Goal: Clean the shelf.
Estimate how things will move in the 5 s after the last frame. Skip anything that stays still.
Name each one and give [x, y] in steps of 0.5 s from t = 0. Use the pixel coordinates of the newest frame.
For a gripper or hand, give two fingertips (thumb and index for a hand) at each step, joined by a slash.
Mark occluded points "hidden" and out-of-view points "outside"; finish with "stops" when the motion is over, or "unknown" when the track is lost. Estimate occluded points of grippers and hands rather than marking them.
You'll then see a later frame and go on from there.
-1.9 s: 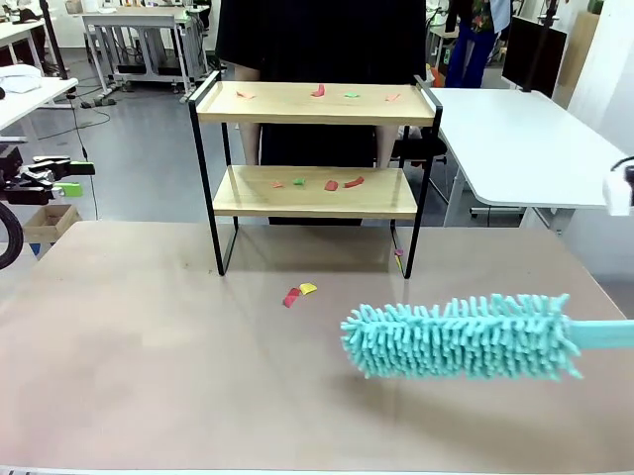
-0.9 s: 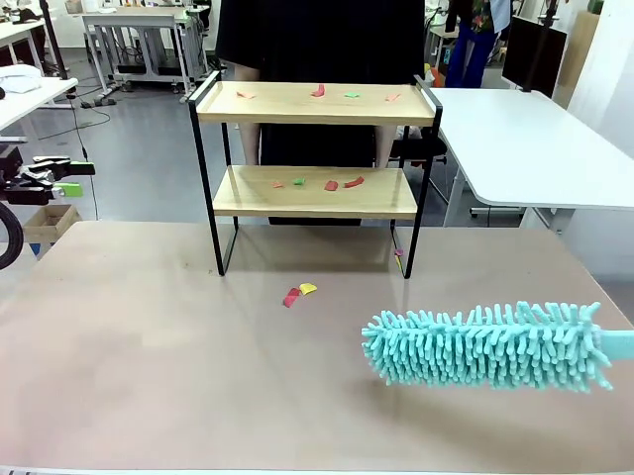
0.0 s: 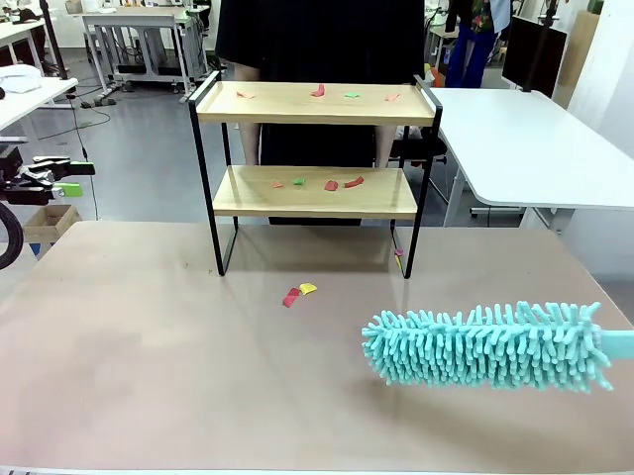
turquoise microfiber duster: [522, 346] [522, 346] [522, 346] [522, 346] [522, 346] [507, 334] [434, 274] [371, 226] [345, 208] [323, 198] [291, 184]
human hand on the left: outside outside [343, 159]/[351, 163] [343, 160]/[351, 165] [343, 161]/[351, 167] [340, 163]/[346, 170] [321, 168]/[319, 178] outside outside outside outside
robot's right gripper: outside outside outside outside outside outside [583, 317]/[582, 324] [442, 261]/[436, 264] [428, 259]/[422, 262] [385, 238]/[378, 240] [322, 224]/[315, 224]

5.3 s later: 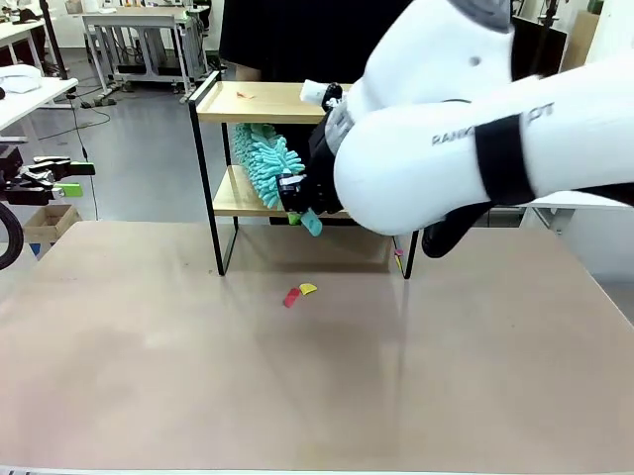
turquoise microfiber duster: [272, 175] [259, 170] [246, 164] [240, 176] [261, 180] [313, 183] [389, 192] [414, 194] [392, 183] [339, 184] [290, 284]
robot's right gripper: [300, 217]/[292, 217] [278, 204]/[270, 202] [253, 204]/[245, 203] [243, 224]/[236, 223] [258, 227]/[250, 225] [310, 236]/[302, 234] [397, 248]/[388, 246] [435, 252]/[426, 250] [422, 235]/[413, 233] [392, 236]/[384, 236] [414, 317]/[410, 320]

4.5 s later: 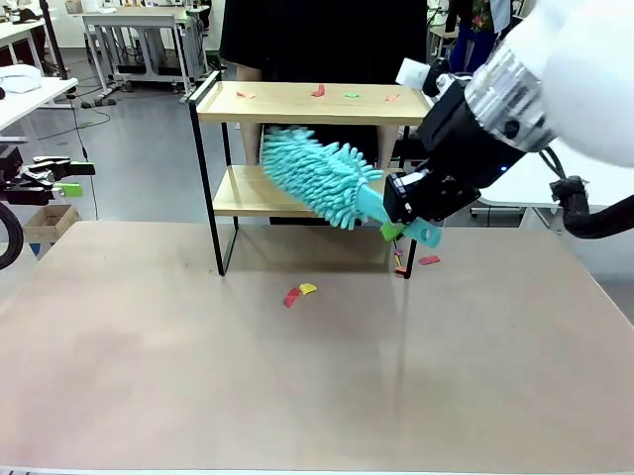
turquoise microfiber duster: [339, 184] [290, 284] [446, 398] [474, 399] [503, 399] [520, 400] stops
human hand on the left: outside outside outside outside outside outside outside [337, 50]/[334, 58] [359, 60]/[361, 69] [358, 75]/[362, 82] [358, 75]/[362, 82]
robot's right gripper: [392, 236]/[384, 236] [414, 317]/[410, 320] [607, 388]/[608, 394] outside stops

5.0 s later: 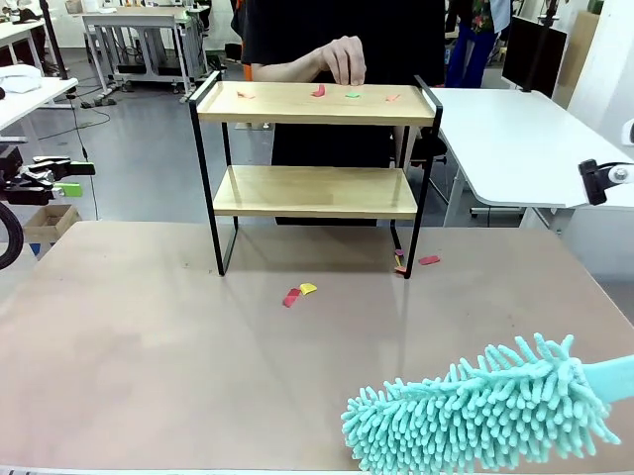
turquoise microfiber duster: [520, 400] [451, 305] [347, 121] [326, 99] [305, 78] [249, 39] [239, 32] [227, 56] [227, 72] [237, 78] [279, 80]
green paper scrap: hidden hidden [308, 343] [314, 350] [320, 356] stops
robot's right gripper: outside [631, 320]/[630, 324] [435, 151]/[427, 149] [366, 114]/[357, 111] [362, 115]/[353, 112] [283, 75]/[274, 71] [252, 69]/[243, 65] [232, 86]/[223, 82] [231, 99]/[222, 96] [238, 103]/[229, 99] [281, 105]/[272, 101]

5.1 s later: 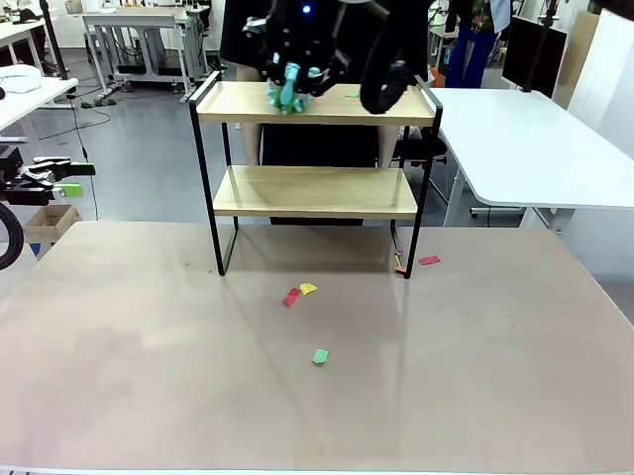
turquoise microfiber duster: [289, 80] [366, 85] [423, 83] [448, 58] [447, 30] [376, 6] [248, 27] [301, 180] [392, 274] [411, 305] [418, 317]
orange paper strip: hidden hidden hidden hidden [446, 206] [409, 246] [401, 254] [401, 254] hidden [401, 254] [401, 254]
green paper scrap: [352, 95] hidden hidden hidden [364, 184] stops
robot's right gripper: [293, 106]/[285, 102] [368, 115]/[359, 111] [450, 116]/[440, 113] [461, 82]/[450, 79] [472, 55]/[461, 52] [403, 4]/outside [345, 37]/[337, 27] [438, 171]/[432, 165] [533, 251]/[528, 250] [548, 319]/[545, 321] [563, 333]/[561, 335]

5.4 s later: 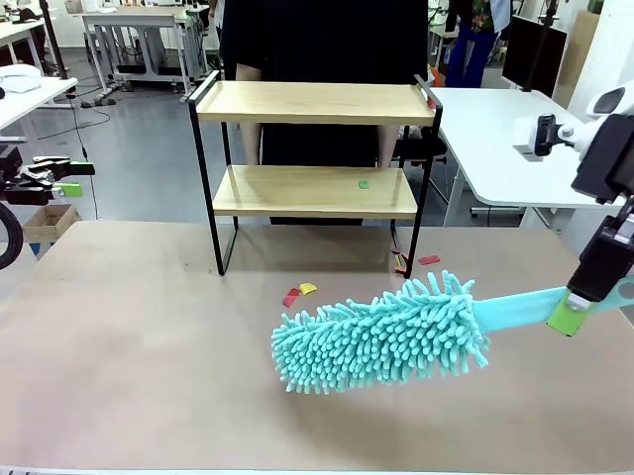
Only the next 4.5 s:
turquoise microfiber duster: [424, 327] [423, 316] [422, 287] [416, 264] [406, 256] [396, 242] stops
robot's left gripper: [83, 192]/[96, 171] [83, 192]/[96, 171] [75, 186]/[93, 165] [78, 215]/[99, 189] [77, 243]/[94, 217] [95, 248]/[110, 223] [92, 246]/[107, 221] [130, 236]/[143, 208] [171, 260]/[190, 231] [212, 277]/[235, 247]
robot's right gripper: [561, 330]/[559, 332] [561, 330]/[559, 332] [549, 293]/[547, 295] [550, 267]/[552, 271] [540, 260]/[544, 265] [524, 246]/[528, 251] stops

